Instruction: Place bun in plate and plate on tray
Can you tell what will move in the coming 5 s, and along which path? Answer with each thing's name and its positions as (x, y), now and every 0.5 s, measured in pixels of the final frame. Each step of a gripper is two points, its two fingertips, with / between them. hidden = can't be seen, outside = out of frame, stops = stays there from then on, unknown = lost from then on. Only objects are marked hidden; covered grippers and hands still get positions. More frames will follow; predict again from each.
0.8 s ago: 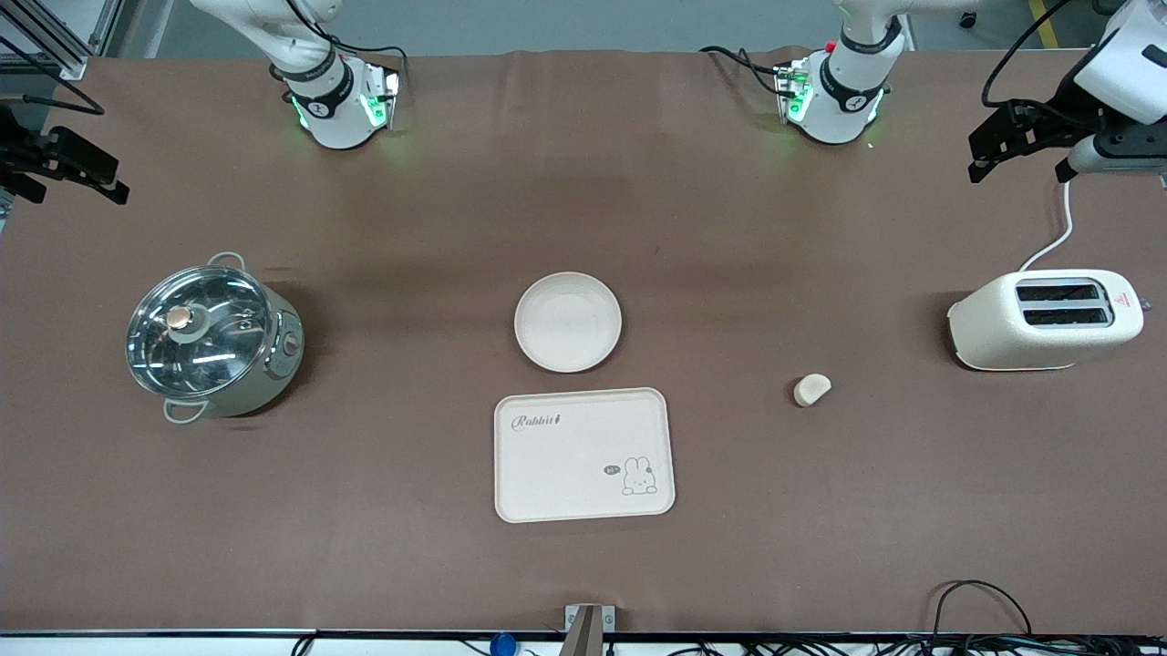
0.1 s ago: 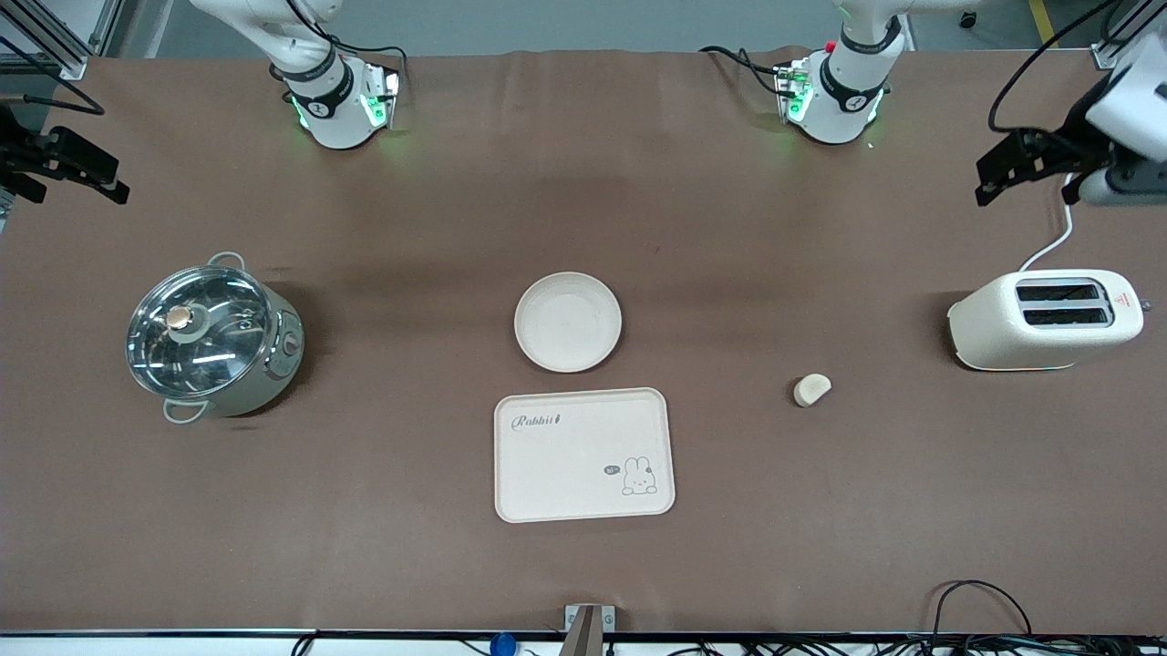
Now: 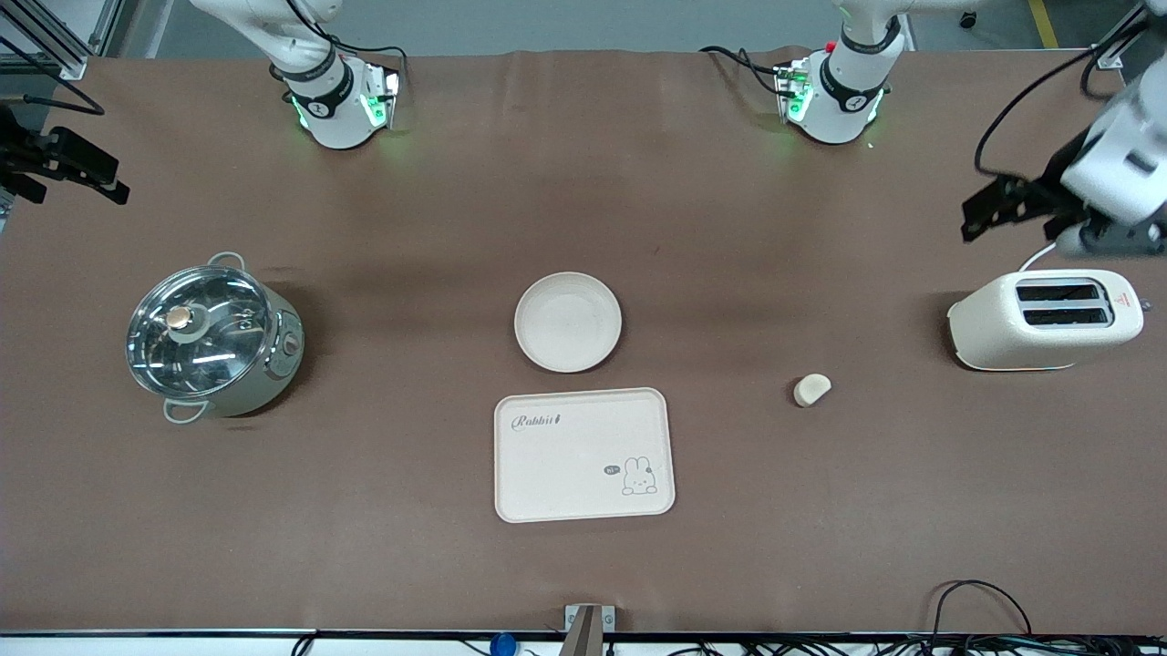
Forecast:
small white bun: (811, 388) (811, 388) (811, 388) hidden hidden hidden hidden hidden (578, 323) stops
robot's left gripper: (970, 232)/(1046, 230) (900, 342)/(958, 323) (826, 394)/(868, 365) (799, 405)/(836, 377) (798, 397)/(822, 379) (716, 379)/(730, 365) (592, 326)/(607, 311) (566, 330)/(591, 305) (617, 362)/(653, 325) (794, 348)/(850, 319) (923, 267)/(997, 251)
robot's right gripper: (46, 196)/(123, 197) (132, 256)/(200, 249) (278, 321)/(331, 313) (374, 322)/(420, 315) (429, 332)/(474, 328) (447, 336)/(490, 334) (472, 341)/(515, 342) (481, 345)/(524, 345) stops

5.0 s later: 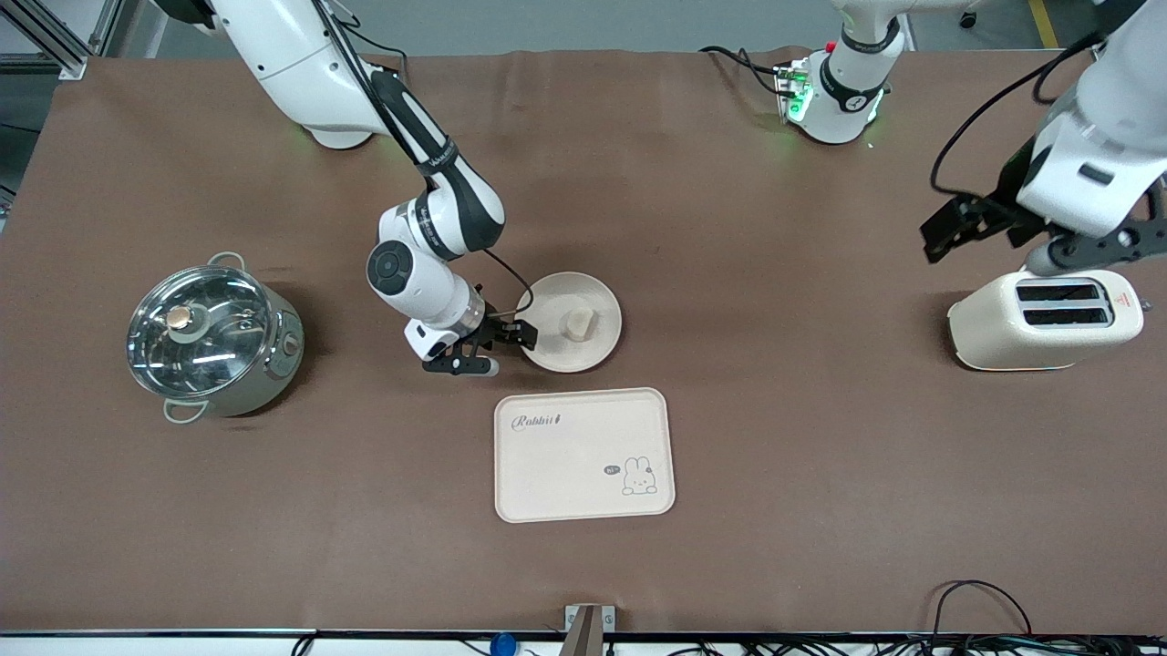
small white bun: (578, 323) (578, 323) (578, 323) (580, 328) (583, 357) (588, 397) (593, 438) (598, 476) stops
round cream plate: (567, 321) (567, 321) (567, 321) (570, 328) (562, 334) (565, 368) (572, 407) (578, 443) stops
robot's left gripper: (931, 258)/(1006, 243) (976, 205)/(1058, 198) (964, 194)/(1042, 192) (965, 195)/(1043, 193) (972, 196)/(1050, 193) (968, 215)/(1045, 212) (964, 229)/(1040, 227) stops
robot's right gripper: (491, 346)/(531, 346) (507, 339)/(541, 338) (509, 339)/(534, 338) (518, 339)/(528, 339) (509, 336)/(512, 336) (513, 360)/(516, 360) (531, 409)/(534, 409) (526, 438)/(528, 438) (528, 438)/(530, 438) (524, 442)/(527, 443) (516, 432)/(548, 438)

